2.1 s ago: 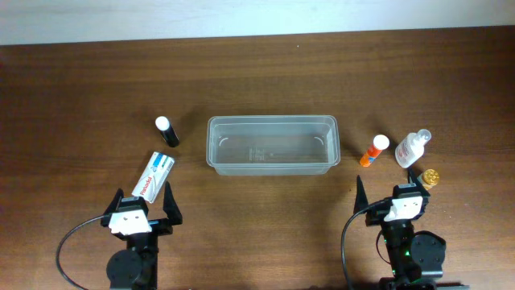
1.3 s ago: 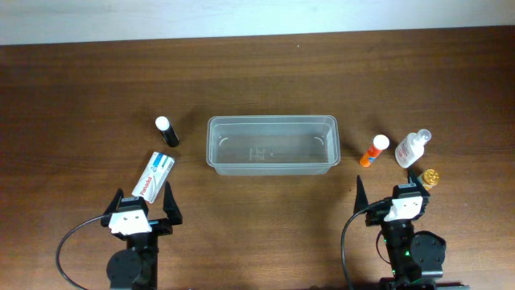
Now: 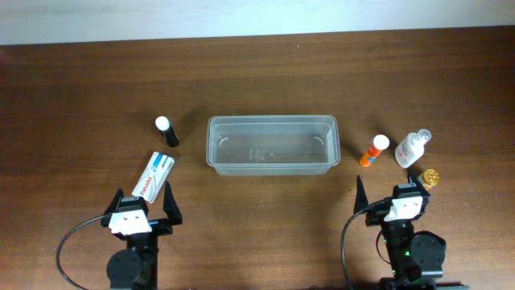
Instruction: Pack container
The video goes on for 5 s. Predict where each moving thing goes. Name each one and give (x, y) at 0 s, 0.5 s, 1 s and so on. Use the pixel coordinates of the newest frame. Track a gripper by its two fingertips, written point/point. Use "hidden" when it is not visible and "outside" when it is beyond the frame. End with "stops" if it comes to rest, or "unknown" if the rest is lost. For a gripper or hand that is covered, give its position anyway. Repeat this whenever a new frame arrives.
robot's left gripper: (122, 190)/(166, 183) (122, 190)/(166, 183) (122, 190)/(166, 183) (122, 190)/(166, 183) (124, 189)/(168, 183) (141, 193)/(185, 197) (140, 179)/(184, 186) (152, 159)/(191, 163) (128, 156)/(168, 159) (137, 162)/(172, 172) (143, 170)/(176, 182)

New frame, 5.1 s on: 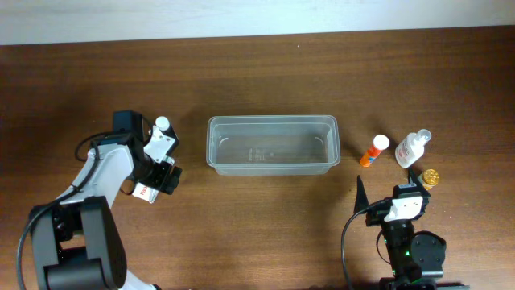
white Panadol box: (154, 177) (154, 177) (156, 178) (159, 178) (166, 172) (175, 164) hidden hidden (248, 136) (245, 141) (243, 143)
robot's left gripper: (144, 173)/(177, 185) (142, 176)/(174, 188) (152, 177)/(168, 184) (153, 178)/(168, 183) (161, 169)/(172, 174) (186, 134)/(196, 141) (235, 94)/(242, 107) (248, 117)/(252, 129) (247, 134)/(251, 145) (244, 137)/(246, 149) (242, 134)/(244, 150)

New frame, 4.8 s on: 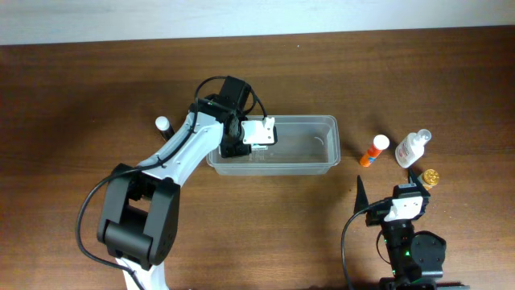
robot's left gripper: (243, 135)/(244, 150) (242, 134)/(243, 150) (242, 136)/(244, 148) (243, 140)/(243, 140) (242, 142)/(242, 142) (243, 144)/(243, 144) (244, 129)/(244, 129) (179, 85)/(202, 87) (136, 105)/(179, 101) (155, 123)/(192, 114) (152, 138)/(186, 122)

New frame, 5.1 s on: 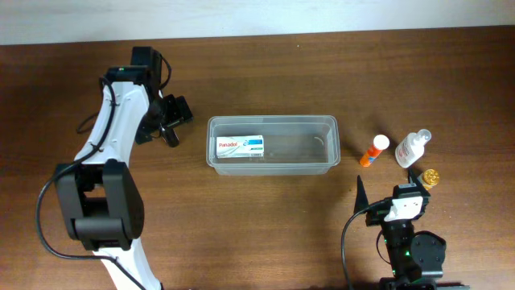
dark bottle with white cap: (167, 131) (167, 131) (167, 131) (167, 132) (166, 130) (176, 115) (236, 97) (270, 116) (297, 135) (295, 142) (295, 139)
robot's left gripper: (153, 138)/(186, 121) (155, 133)/(182, 119) (162, 139)/(181, 130) (157, 139)/(175, 129) (162, 137)/(173, 131) (162, 112)/(174, 108) (241, 96)/(256, 95) (291, 120)/(306, 121) (291, 133)/(304, 133) (291, 141)/(303, 141) (292, 138)/(304, 138)

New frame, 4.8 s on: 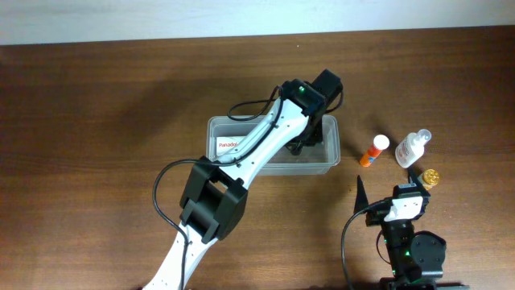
robot's left gripper: (292, 139)/(304, 139) (290, 136)/(302, 136) (290, 137)/(301, 136) (289, 138)/(301, 138) (288, 139)/(300, 139) (287, 141)/(299, 141) (286, 141)/(298, 141) (288, 142)/(300, 142) (284, 143)/(307, 143) (282, 137)/(306, 137) (229, 81)/(263, 76)

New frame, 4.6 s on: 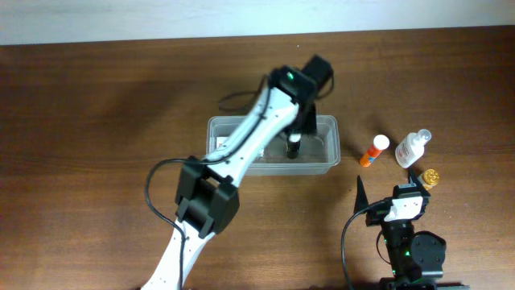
robot's left gripper: (281, 126)/(305, 124) (205, 76)/(246, 69) (111, 72)/(153, 60) (92, 76)/(133, 61) stops
robot's right gripper: (360, 177)/(403, 171) (360, 177)/(403, 171) (360, 177)/(403, 171) (360, 177)/(403, 171) (360, 177)/(403, 171) (358, 177)/(401, 170) (370, 175)/(417, 168) (403, 165)/(460, 161) (376, 152)/(422, 151) (371, 148)/(414, 147) (434, 130)/(479, 141)

